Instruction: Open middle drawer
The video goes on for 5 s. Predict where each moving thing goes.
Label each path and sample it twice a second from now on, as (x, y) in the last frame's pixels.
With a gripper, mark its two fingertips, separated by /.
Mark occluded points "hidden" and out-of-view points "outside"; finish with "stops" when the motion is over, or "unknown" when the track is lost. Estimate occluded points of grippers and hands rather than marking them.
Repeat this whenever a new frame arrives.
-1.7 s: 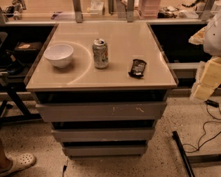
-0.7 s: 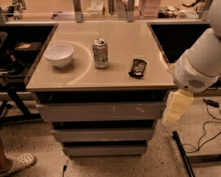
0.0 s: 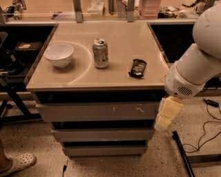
robot gripper: (159, 129)/(157, 121) (146, 142)/(145, 134) (133, 155)/(133, 147) (127, 159)/(128, 150) (123, 163)/(123, 155) (118, 167)/(119, 160) (117, 165)/(118, 158) (116, 164)/(117, 157) (114, 164)/(115, 156) (115, 161)/(115, 155) (114, 158)/(115, 152)

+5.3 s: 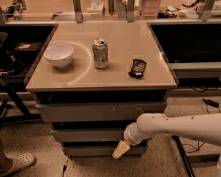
grey drawer: (103, 132) (103, 132) (103, 132) (103, 132) (103, 132) (103, 134) (103, 136) (103, 137) (103, 139) (103, 140) (103, 142)
robot gripper: (115, 158)/(116, 151) (115, 155)/(116, 149) (114, 154)/(115, 148) (114, 153)/(115, 147) (116, 147)/(116, 142) (118, 145)/(118, 140) (119, 145)/(119, 140) (119, 146)/(119, 141) (119, 150)/(120, 144) (120, 154)/(121, 147) (121, 158)/(122, 150)

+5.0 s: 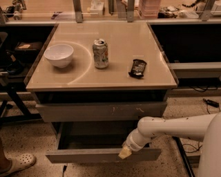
grey drawer: (103, 142) (103, 143) (104, 145) (104, 146) (103, 146) (103, 147) (104, 148) (104, 149) (104, 151) stops
robot gripper: (121, 158)/(122, 150) (121, 160)/(122, 152) (122, 162)/(123, 154) (122, 165)/(123, 156) (122, 166)/(123, 157) (122, 168)/(123, 159) (123, 169)/(124, 160) (125, 171)/(125, 163) (128, 172)/(126, 167) (127, 169)/(125, 164) (125, 160)/(123, 155)

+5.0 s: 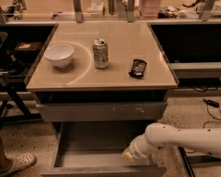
grey drawer: (104, 151) (104, 151) (104, 151) (104, 151) (104, 151) (104, 151) (104, 151) (104, 152) (104, 154) (104, 157) (104, 160)
robot gripper: (125, 160)/(123, 155) (126, 160)/(124, 155) (126, 160)/(124, 155) (123, 166)/(123, 160) (121, 172)/(121, 165) (120, 176)/(121, 171) (123, 176)/(124, 176) (126, 176)/(127, 176) outside outside outside

